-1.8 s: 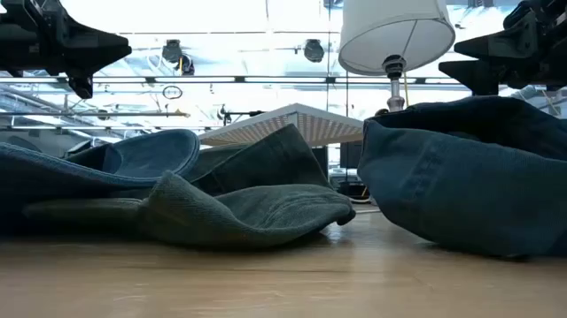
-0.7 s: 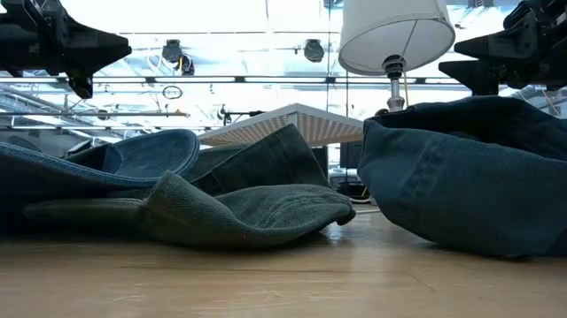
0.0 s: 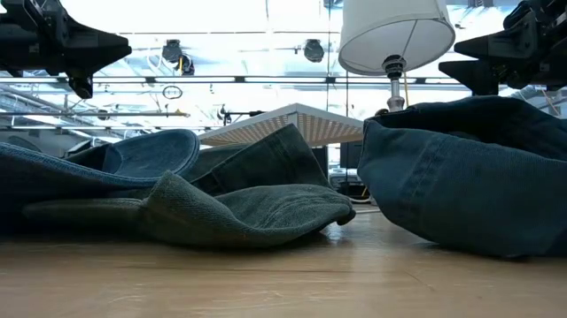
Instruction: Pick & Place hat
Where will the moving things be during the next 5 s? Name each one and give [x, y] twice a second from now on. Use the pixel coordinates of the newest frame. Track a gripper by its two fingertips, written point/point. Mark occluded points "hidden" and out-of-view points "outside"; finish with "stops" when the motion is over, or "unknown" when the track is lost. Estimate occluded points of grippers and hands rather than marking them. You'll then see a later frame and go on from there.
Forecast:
robot's right gripper: [456, 54]/[442, 72] [452, 50]/[440, 69] [435, 59]/[436, 74] [407, 39]/[420, 58] [403, 28]/[424, 47] outside/[487, 11] outside outside outside outside outside

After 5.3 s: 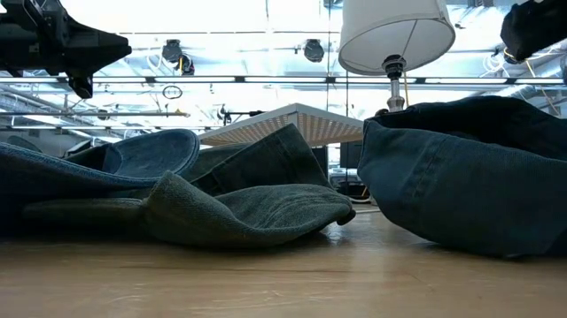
dark navy baseball cap: [476, 173] [476, 173] [475, 164] [474, 119] hidden hidden [263, 3] [239, 8] [237, 7] hidden hidden
robot's left gripper: [132, 48]/[129, 41] [132, 48]/[129, 41] [132, 47]/[129, 41] [132, 47]/[129, 41] [132, 48]/[129, 41] [132, 47]/[129, 41] [132, 48]/[128, 40] [130, 45]/[127, 37] [131, 46]/[128, 38] [128, 26]/outside outside

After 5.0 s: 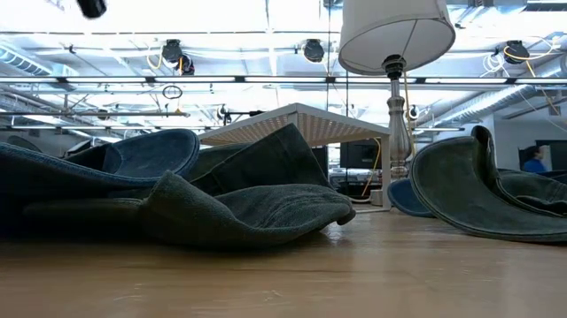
dark navy baseball cap: hidden hidden hidden hidden hidden [293, 5] [292, 4] [292, 4] hidden hidden [284, 24]

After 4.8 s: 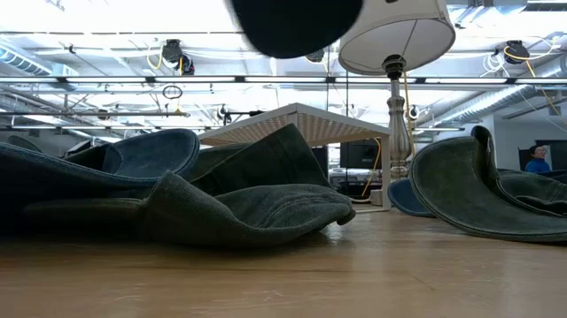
dark navy baseball cap: [297, 19] [265, 30] [243, 43] [241, 54] [266, 46] [285, 34] [290, 29] [289, 27] [297, 28] [305, 34] [291, 38]

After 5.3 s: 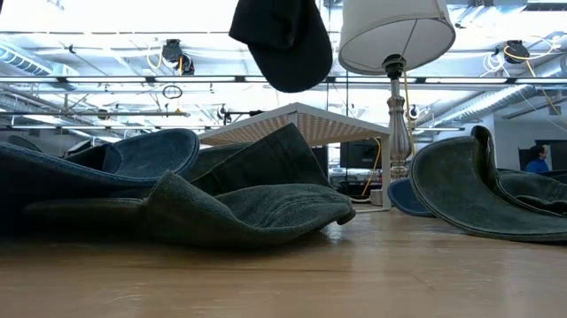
dark navy baseball cap: [283, 41] [301, 36] [315, 30] [317, 21] hidden hidden hidden hidden hidden hidden hidden

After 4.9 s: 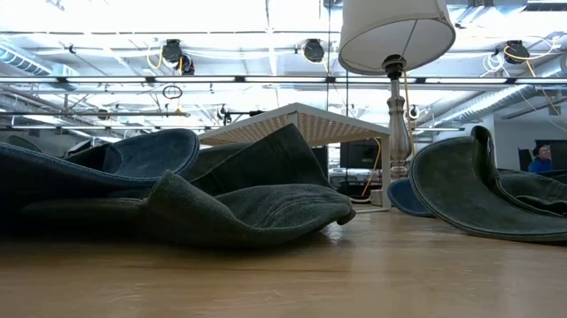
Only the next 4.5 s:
dark navy baseball cap: hidden [270, 33] [258, 46] [251, 75] [243, 96] [249, 101] [252, 103] [253, 107] stops
robot's left gripper: outside outside outside [241, 30]/[244, 31] [252, 69]/[255, 70] [259, 76]/[262, 76] [264, 84]/[273, 83] [271, 86]/[295, 79] [263, 55]/[284, 46] [226, 71]/[235, 76]

